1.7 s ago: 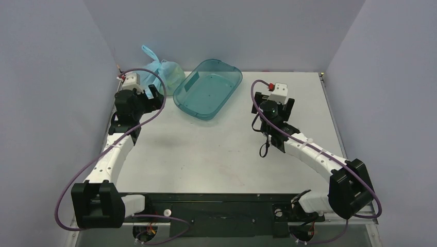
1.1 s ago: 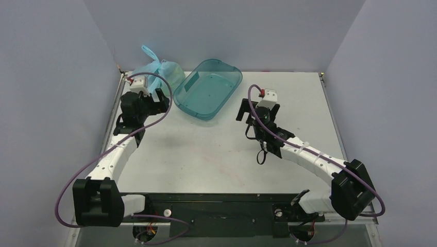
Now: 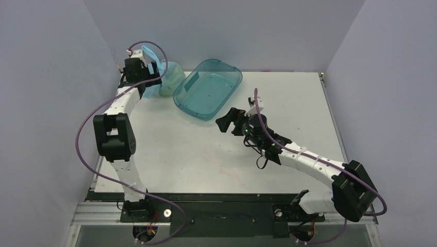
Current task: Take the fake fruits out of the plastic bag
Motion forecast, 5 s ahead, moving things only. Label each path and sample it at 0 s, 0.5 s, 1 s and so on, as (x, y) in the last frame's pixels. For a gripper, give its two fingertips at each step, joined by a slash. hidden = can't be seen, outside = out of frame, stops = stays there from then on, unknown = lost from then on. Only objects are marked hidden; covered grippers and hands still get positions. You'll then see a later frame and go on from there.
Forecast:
light blue plastic bag: (163, 78) (162, 82) (158, 95) (158, 122) (163, 134) (166, 137) (169, 138) (171, 140) (180, 145) (187, 149) (187, 149)
robot's left gripper: (140, 82)/(159, 78) (156, 106)/(160, 105) (156, 124)/(157, 123) (183, 152)/(184, 152) (186, 168)/(188, 167) (166, 156)/(181, 151) (153, 142)/(172, 137) (161, 140)/(172, 135) (185, 148)/(186, 147) (193, 151)/(194, 151) (192, 150)/(193, 149)
robot's right gripper: (217, 120)/(234, 122) (216, 120)/(234, 120) (213, 124)/(230, 123) (204, 131)/(221, 127) (199, 135)/(216, 130) (199, 137)/(215, 130) (199, 138)/(215, 131) (198, 139)/(214, 132) (198, 141)/(213, 135) (195, 144)/(205, 139) (200, 142)/(202, 141)

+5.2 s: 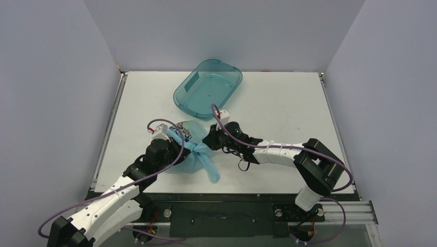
robot's left gripper: (189, 150)/(189, 150) (168, 149)/(169, 148) (164, 141)/(173, 139) (171, 136)/(185, 134) (175, 142)/(184, 141) (167, 141)/(168, 141) (174, 147)/(175, 147) (182, 151)/(183, 151) (186, 158)/(187, 158) (186, 153)/(187, 153) (179, 154)/(180, 154)
robot's right gripper: (203, 140)/(204, 140) (214, 135)/(215, 135) (214, 133)/(215, 132) (213, 133)/(214, 133) (213, 134)/(214, 133) (218, 129)/(219, 129) (216, 128)/(224, 127) (214, 129)/(230, 131) (207, 151)/(221, 153) (198, 152)/(213, 154) (210, 151)/(211, 151)

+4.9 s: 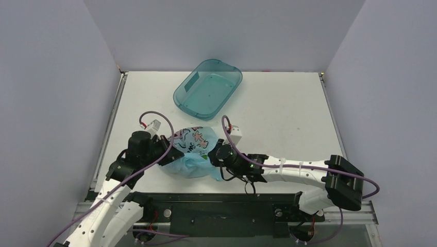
green fake fruit: (204, 156) hidden (212, 149) hidden hidden hidden (202, 151) (201, 151) hidden hidden hidden
robot's left gripper: (182, 154)/(183, 153) (162, 156)/(163, 155) (170, 143)/(184, 143) (196, 155)/(211, 171) (202, 157)/(213, 177) (174, 140)/(177, 141) (167, 146)/(168, 146) (174, 149)/(175, 149) (175, 149)/(176, 149) (176, 150)/(177, 150) (152, 137)/(153, 137)
robot's right gripper: (209, 153)/(210, 154) (223, 138)/(224, 138) (221, 141)/(222, 141) (220, 140)/(221, 140) (219, 140)/(220, 140) (218, 136)/(219, 136) (218, 130)/(224, 131) (220, 141)/(234, 130) (216, 158)/(224, 142) (212, 147)/(213, 144) (233, 98)/(234, 98)

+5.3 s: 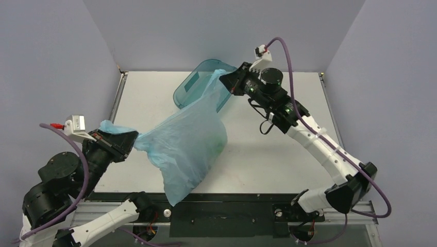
light blue plastic bag: (186, 141) (171, 139) (162, 137) (168, 139) (169, 139) (170, 143) (171, 146) (172, 137) (175, 123) stops
green fake fruit: (216, 145) hidden hidden hidden hidden hidden hidden hidden hidden (179, 123) hidden
robot's left gripper: (136, 131)/(137, 130) (142, 134)/(143, 134) (175, 153)/(176, 153) (179, 151)/(181, 151) (178, 154)/(188, 152) (155, 129)/(178, 127) (167, 136)/(187, 134) (163, 130)/(164, 130) (156, 123)/(157, 122) (162, 123)/(163, 122) (164, 123)/(164, 123)
robot's right gripper: (221, 77)/(222, 78) (173, 69)/(174, 69) (189, 104)/(200, 106) (192, 127)/(206, 129) (187, 143)/(189, 143) (193, 145)/(194, 145) (193, 144)/(194, 144) (193, 129)/(194, 129) (191, 108)/(199, 106) (193, 106)/(210, 96) (163, 117)/(172, 107)

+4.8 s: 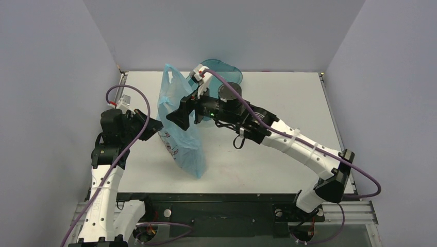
light blue plastic bag: (180, 124) (173, 126) (173, 132) (175, 134) (178, 136) (180, 139) (177, 144) (179, 147) (178, 147) (178, 147) (184, 151)
green fake fruit: hidden (169, 126) (169, 127) (171, 130) (173, 132) (171, 134) (166, 137) (164, 137) (164, 136) (165, 138) hidden
robot's left gripper: (164, 123)/(164, 123) (163, 123)/(164, 122) (166, 128)/(167, 128) (175, 147)/(175, 147) (174, 148)/(174, 148) (170, 148)/(170, 148) (160, 150)/(161, 150) (160, 156)/(161, 155) (160, 156)/(161, 156) (159, 155)/(160, 155) (148, 166)/(149, 165)
robot's right gripper: (167, 115)/(181, 101) (167, 128)/(168, 127) (193, 188)/(194, 187) (197, 182)/(201, 178) (193, 174)/(204, 162) (171, 149)/(177, 145) (194, 182)/(195, 181) (195, 180)/(205, 170) (173, 161)/(176, 158) (176, 147)/(178, 145) (213, 148)/(217, 146)

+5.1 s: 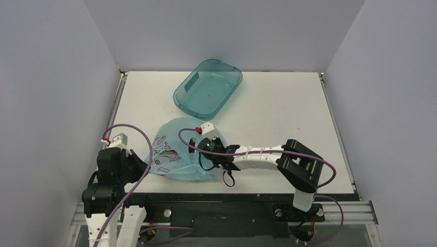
light blue plastic bag: (185, 151) (185, 153) (185, 156) (185, 157) (184, 159) (185, 160) (185, 162) (186, 161) (187, 159) stops
robot's left gripper: (148, 166)/(149, 166) (154, 168)/(156, 168) (157, 171)/(158, 170) (160, 171)/(161, 171) (161, 170)/(162, 169) (157, 159)/(169, 153) (157, 165)/(170, 160) (159, 172)/(171, 167) (158, 173)/(170, 167) (159, 151)/(172, 149) (157, 130)/(173, 134)
robot's right gripper: (211, 148)/(216, 146) (177, 160)/(186, 154) (192, 184)/(195, 182) (184, 166)/(194, 159) (180, 165)/(190, 158) (191, 176)/(195, 172) (186, 165)/(196, 158) (185, 154)/(197, 150) (186, 152)/(197, 148) (186, 154)/(198, 149) (189, 156)/(200, 153)

